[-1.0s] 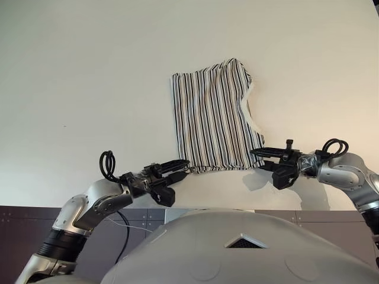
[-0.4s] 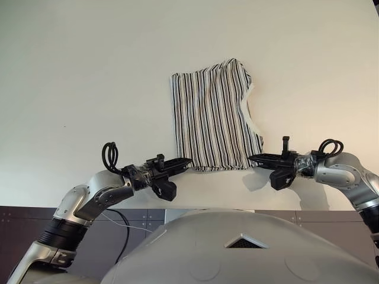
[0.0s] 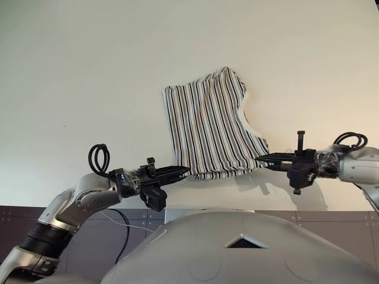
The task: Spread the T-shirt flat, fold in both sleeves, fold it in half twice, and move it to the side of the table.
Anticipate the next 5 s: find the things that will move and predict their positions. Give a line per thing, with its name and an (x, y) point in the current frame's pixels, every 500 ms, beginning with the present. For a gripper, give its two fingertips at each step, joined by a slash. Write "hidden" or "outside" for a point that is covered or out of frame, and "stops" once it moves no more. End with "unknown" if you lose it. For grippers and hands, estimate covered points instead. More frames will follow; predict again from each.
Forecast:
striped T-shirt: (210, 127) (220, 120) (215, 111) (213, 104) (212, 104) (235, 98) (341, 82) (378, 103) stops
left gripper: (190, 169)/(189, 172) (181, 109)/(182, 114) (183, 92)/(184, 96) (160, 37)/(171, 44) (193, 85)/(197, 95) (152, 60)/(160, 69) (170, 19)/(179, 31) (165, 24)/(176, 34) (142, 59)/(154, 59) (148, 54)/(160, 55) (147, 44)/(160, 45)
right gripper: (255, 159)/(256, 160) (261, 100)/(261, 107) (244, 80)/(245, 85) (246, 53)/(241, 63) (215, 97)/(212, 107) (238, 94)/(236, 104) (333, 82)/(332, 90) outside (286, 54)/(276, 55) (286, 44)/(275, 46) (267, 32)/(255, 34)

